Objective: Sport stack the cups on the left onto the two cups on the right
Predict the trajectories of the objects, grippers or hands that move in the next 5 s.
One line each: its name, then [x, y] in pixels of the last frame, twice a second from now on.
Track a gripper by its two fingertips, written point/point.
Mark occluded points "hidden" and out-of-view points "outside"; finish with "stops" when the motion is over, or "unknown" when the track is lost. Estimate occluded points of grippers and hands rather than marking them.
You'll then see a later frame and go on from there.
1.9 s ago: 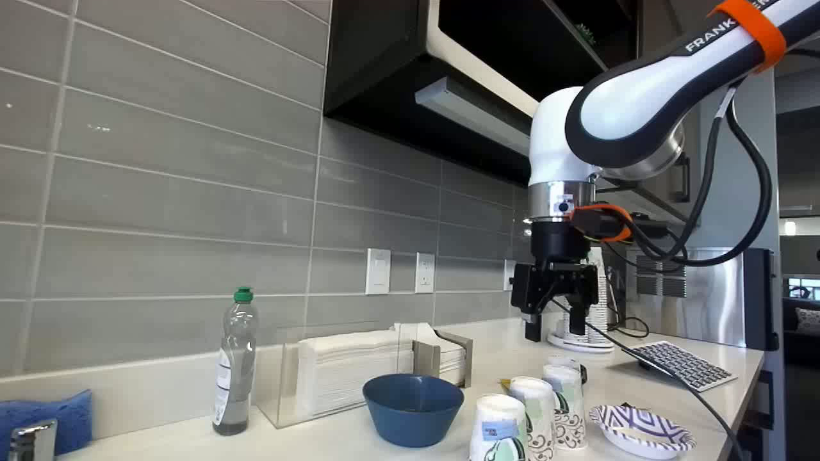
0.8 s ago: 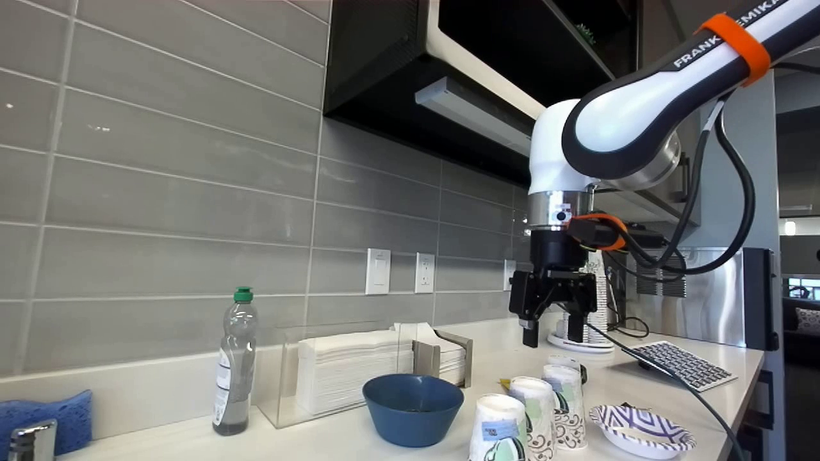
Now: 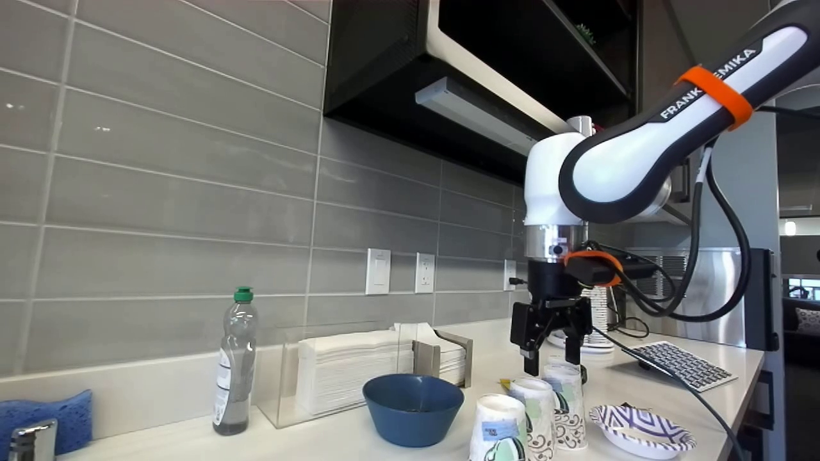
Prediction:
patterned paper cup: [530, 423] [530, 423] [530, 423] [532, 423] [536, 418] [542, 409] [547, 400] [555, 380] [565, 351] [575, 322] [574, 319]
gripper: [572, 363]/[533, 373] [574, 363]/[538, 375] [568, 371]/[536, 382] [555, 382]/[542, 387] [546, 384]/[545, 384] [554, 364]/[553, 364] [562, 354]/[561, 355] [566, 334]/[566, 334] [591, 292]/[590, 292] [596, 278]/[595, 279] [585, 287]/[584, 287]

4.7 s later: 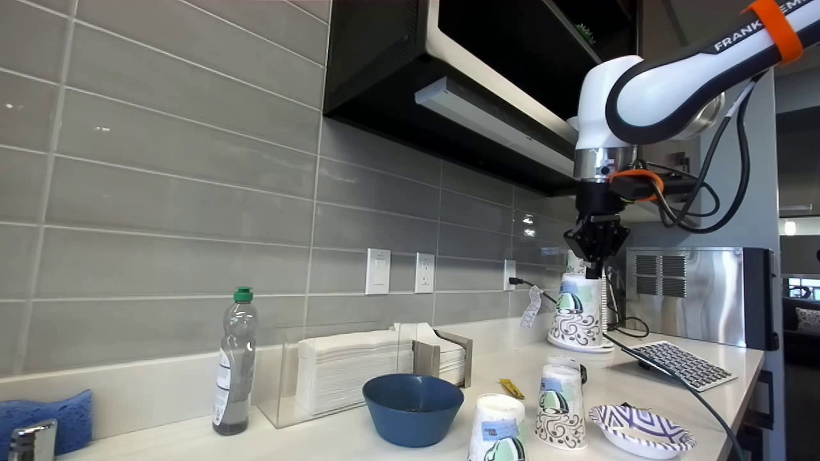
patterned paper cup: [578, 312] [573, 322] [567, 331] [564, 337] stops
gripper: [594, 280]/[593, 280] [581, 291]/[580, 291] [577, 301]/[576, 301] [581, 299]/[566, 302] [587, 279]/[555, 286] [557, 268]/[523, 271] [530, 297]/[501, 300] [528, 314]/[500, 319] [518, 353]/[491, 363] [525, 380]/[499, 391] [523, 399]/[507, 407]

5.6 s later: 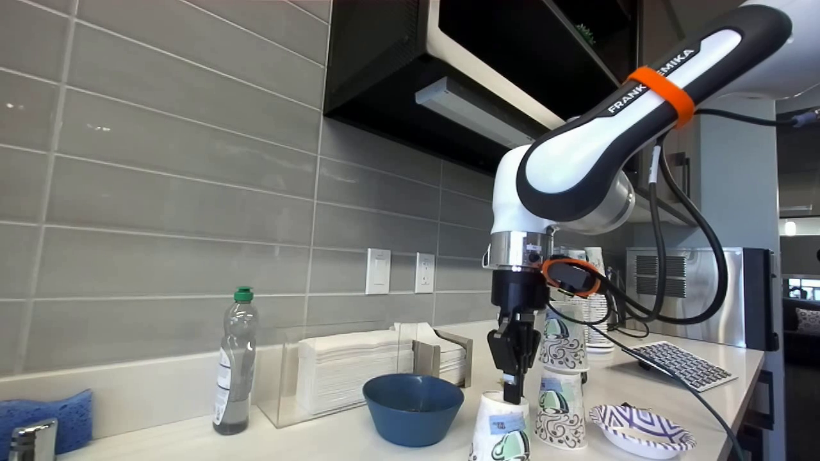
patterned paper cup with blue tape: [501, 442] [506, 407] [527, 351] [566, 311] [603, 271] [601, 251] [581, 253] [569, 266] [568, 272] [568, 276] [565, 298]
gripper: [515, 401]/[514, 402] [523, 361]/[522, 361] [545, 310]/[545, 310] [559, 296]/[558, 296] [624, 235]/[623, 235] [629, 218]/[627, 218] [600, 225]/[599, 225] [586, 240]/[585, 240] [585, 246]/[584, 246] [586, 249]/[585, 249] [584, 252]/[576, 252]

